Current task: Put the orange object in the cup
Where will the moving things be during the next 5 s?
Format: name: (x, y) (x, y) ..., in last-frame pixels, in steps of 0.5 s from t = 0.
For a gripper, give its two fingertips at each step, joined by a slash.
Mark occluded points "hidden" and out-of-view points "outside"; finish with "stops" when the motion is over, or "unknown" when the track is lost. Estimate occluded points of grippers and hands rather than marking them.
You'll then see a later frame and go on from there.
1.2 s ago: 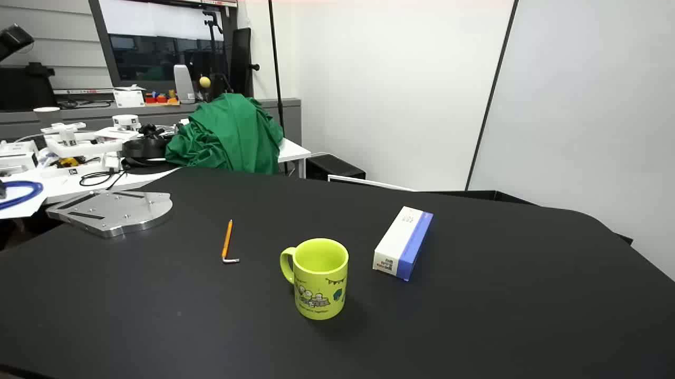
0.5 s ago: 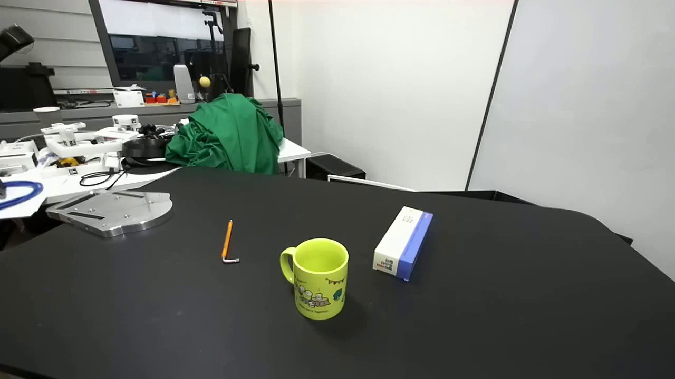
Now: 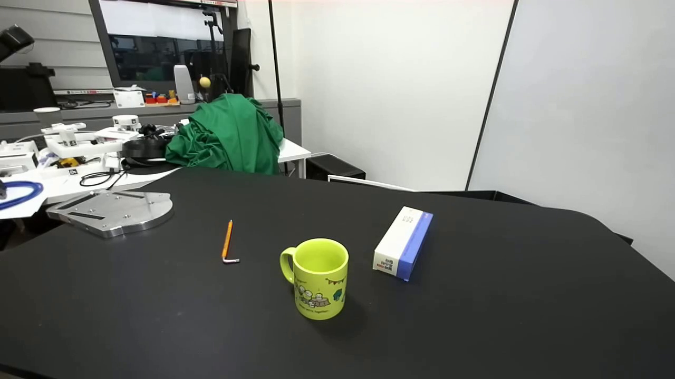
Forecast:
orange hex key: (228, 242) (228, 242) (228, 242) (228, 242) (228, 242) (228, 242) (228, 242) (228, 242) (228, 242) (236, 243) (256, 221)
gripper: outside (216, 41)/(152, 32) (234, 94)/(186, 91) (241, 121)/(196, 117) (241, 158)/(197, 154) (242, 218)/(199, 215) (247, 223)/(206, 224) (247, 230)/(206, 234) (242, 240)/(216, 244) (236, 241)/(232, 242) (260, 226)/(256, 225)

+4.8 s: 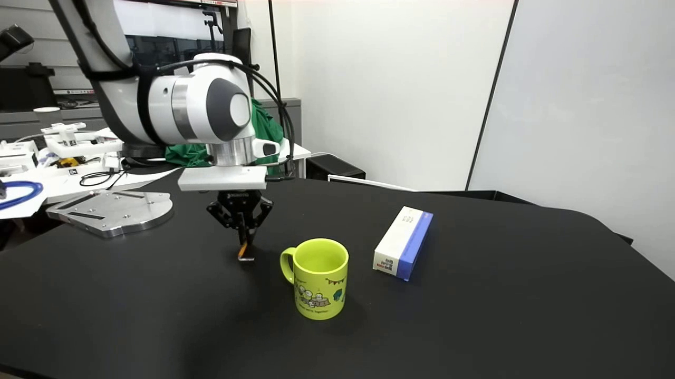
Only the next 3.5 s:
orange hex key: (246, 243) (271, 187) (273, 189) (267, 217) (268, 231) (287, 245) (309, 273) (315, 278)
gripper: (249, 241)/(245, 241) (274, 187)/(270, 186) (278, 187)/(274, 185) (264, 222)/(261, 218) (266, 235)/(265, 231) (290, 253)/(290, 248) (305, 274)/(305, 255) (316, 253)/(309, 216)

